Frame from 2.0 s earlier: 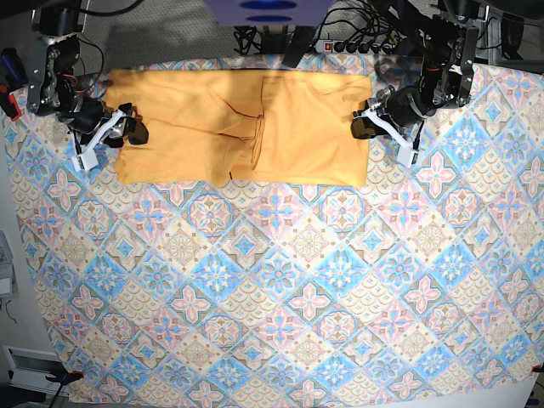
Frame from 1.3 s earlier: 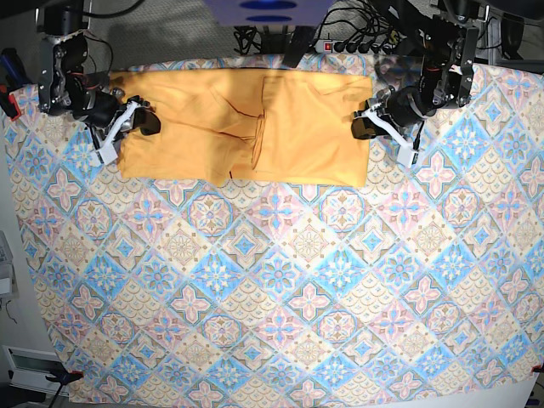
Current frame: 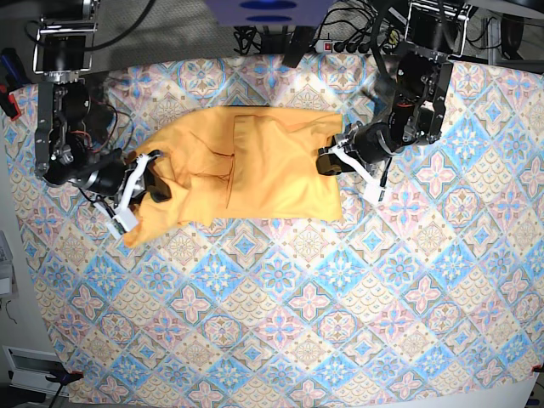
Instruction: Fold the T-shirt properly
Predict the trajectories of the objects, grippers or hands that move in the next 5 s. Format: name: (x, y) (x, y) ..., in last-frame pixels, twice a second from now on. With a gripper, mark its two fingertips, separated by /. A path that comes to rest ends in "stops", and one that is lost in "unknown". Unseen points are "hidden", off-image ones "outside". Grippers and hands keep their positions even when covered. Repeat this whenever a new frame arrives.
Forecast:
yellow T-shirt: (240, 167) (264, 167) (276, 165) (279, 164) (287, 161) stops
robot's left gripper: (320, 162)/(316, 162) (317, 162)/(314, 162) (317, 161)/(314, 160) (328, 151)/(316, 150) (335, 149)/(323, 148) (354, 152)/(343, 152) (354, 151)/(343, 151) (354, 151)/(343, 151) (354, 152)/(343, 152) (357, 145)/(346, 145) (378, 152)/(367, 153)
robot's right gripper: (163, 184)/(161, 185) (227, 174)/(225, 175) (274, 187)/(272, 189) (271, 168)/(270, 170) (301, 148)/(299, 150) (277, 172)/(266, 182) (233, 182)/(226, 186) (236, 166)/(223, 174) (242, 165)/(240, 167) (299, 152)/(297, 154) (296, 135)/(290, 150)

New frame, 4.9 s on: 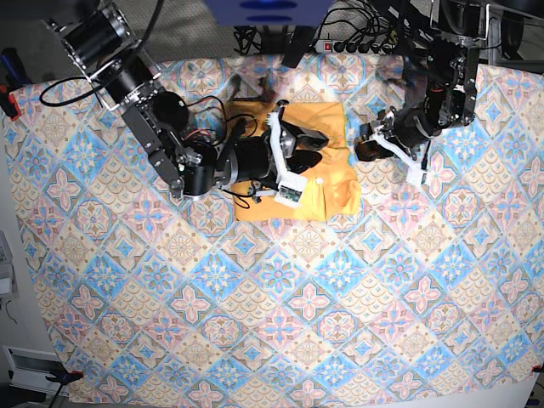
yellow T-shirt: (291, 160) (291, 159) (291, 159) (292, 158) (292, 158) (292, 158) (291, 158) (290, 158) (280, 161) (278, 169) (279, 178)
robot's left gripper: (368, 149)/(357, 149) (380, 155)/(369, 156) (373, 170)/(361, 169) (349, 154)/(337, 152) (349, 152)/(337, 151) (349, 149)/(337, 148) (330, 129)/(318, 124) (317, 111)/(305, 104) (326, 136)/(314, 129) (314, 181)/(303, 174) (315, 210)/(303, 203)
robot's right gripper: (310, 134)/(304, 149) (253, 172)/(243, 183) (265, 178)/(260, 182) (306, 181)/(303, 185) (346, 178)/(343, 183) (328, 190)/(326, 195) (287, 235)/(283, 239) (266, 210)/(262, 213) (225, 199)/(221, 202) (201, 170)/(198, 173) (186, 164)/(183, 168)

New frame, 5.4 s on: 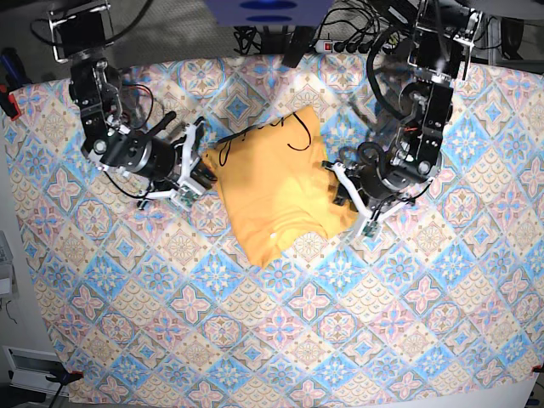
yellow T-shirt: (280, 185) (280, 185) (267, 192) (266, 193) (265, 193) (260, 195) (234, 202) (191, 216) (169, 225) stops
robot's left gripper: (347, 199)/(334, 192) (362, 180)/(349, 177) (322, 210)/(309, 207) (363, 197)/(350, 192) (407, 169)/(393, 166) (406, 168)/(393, 165) (406, 165)/(392, 163) (405, 165)/(392, 163) (404, 170)/(390, 167) (403, 145)/(389, 141) (417, 102)/(402, 99)
robot's right gripper: (205, 171)/(201, 176) (263, 155)/(260, 161) (264, 154)/(261, 160) (295, 144)/(293, 149) (328, 146)/(325, 151) (324, 134)/(321, 138) (262, 172)/(258, 175) (205, 189)/(201, 191) (191, 206)/(187, 208) (168, 170)/(164, 173) (131, 111)/(126, 113)

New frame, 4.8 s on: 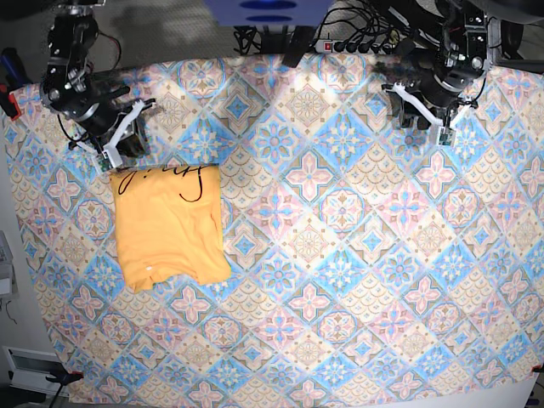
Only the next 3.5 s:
robot's left gripper: (413, 118)/(399, 115) (412, 68)/(398, 65) (403, 18)/(395, 16) outside outside (347, 1)/(347, 1) (349, 9)/(349, 8) (352, 12)/(351, 12)
robot's right gripper: (141, 140)/(136, 142) (131, 67)/(129, 68) (125, 6)/(125, 6) outside outside outside (229, 8)/(229, 8) (247, 17)/(247, 17)

